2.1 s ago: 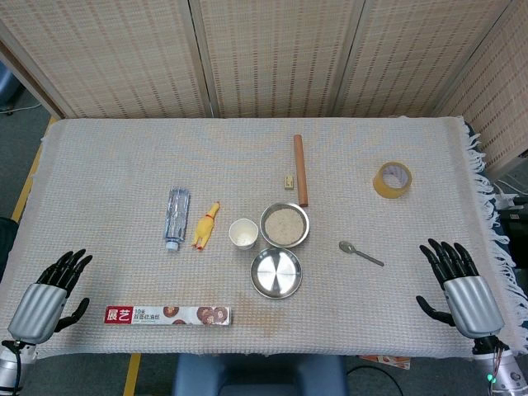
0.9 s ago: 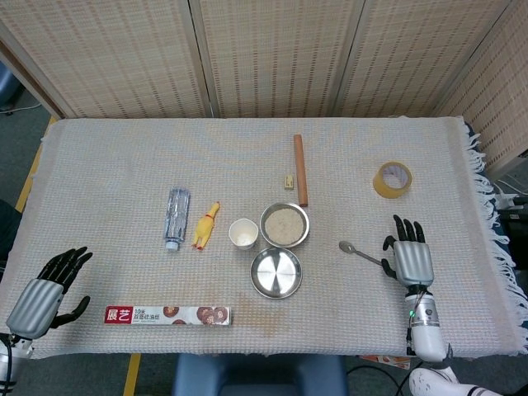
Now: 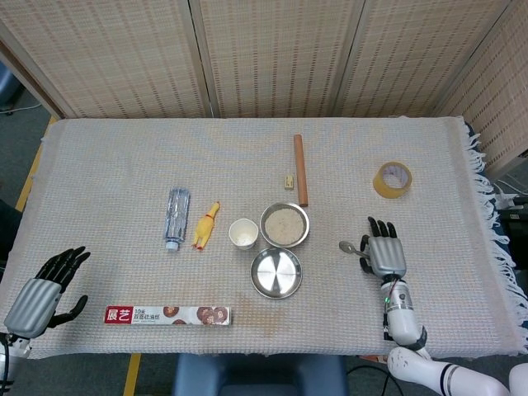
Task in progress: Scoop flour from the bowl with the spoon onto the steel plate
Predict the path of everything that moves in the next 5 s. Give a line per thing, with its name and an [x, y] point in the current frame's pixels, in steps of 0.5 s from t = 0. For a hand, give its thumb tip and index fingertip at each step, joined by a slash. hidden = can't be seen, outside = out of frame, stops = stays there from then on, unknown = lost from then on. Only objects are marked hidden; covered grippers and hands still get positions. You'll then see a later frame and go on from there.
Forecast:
small metal spoon: [361, 253] [360, 253] [359, 255] [358, 254] [357, 252] [357, 252] [358, 252] [359, 248] [350, 230] [326, 213] [313, 216]
right robot hand: [361, 258]/[361, 251] [361, 259]/[361, 252] [359, 258]/[360, 253] [359, 257]/[359, 252] [357, 255]/[357, 250] [357, 255]/[357, 250] [358, 255]/[358, 250] [359, 251]/[360, 246] [349, 234]/[348, 227] [323, 218]/[318, 211] [308, 221]/[301, 214]

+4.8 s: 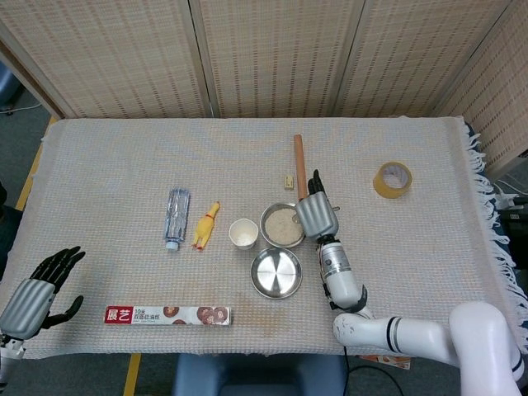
small metal spoon: [315, 215] [309, 218] [301, 222] [301, 224] [302, 226] [300, 225] [283, 221] [266, 224] [263, 224] [254, 228] [256, 227]
right robot hand: [310, 219]/[304, 213] [304, 224]/[298, 216] [295, 228]/[290, 220] [296, 229]/[292, 221] [299, 230]/[297, 223] [299, 228]/[297, 221] [283, 225]/[280, 217] [266, 228]/[261, 221] [261, 227]/[256, 221] stops

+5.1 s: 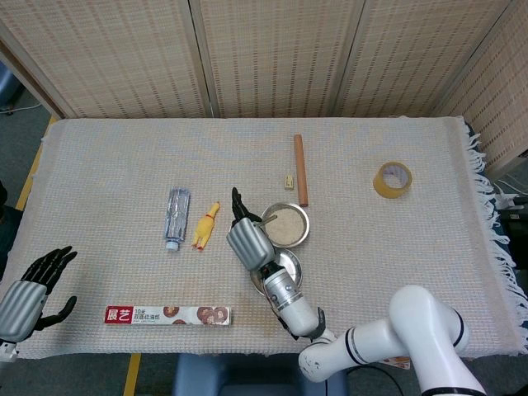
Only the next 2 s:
small metal spoon: [257, 226] [300, 243] [288, 271] [281, 274] [280, 274]
right robot hand: [260, 229]/[261, 220] [302, 250]/[299, 241] [291, 275]/[287, 267] [285, 278]/[276, 261] [286, 280]/[272, 248]

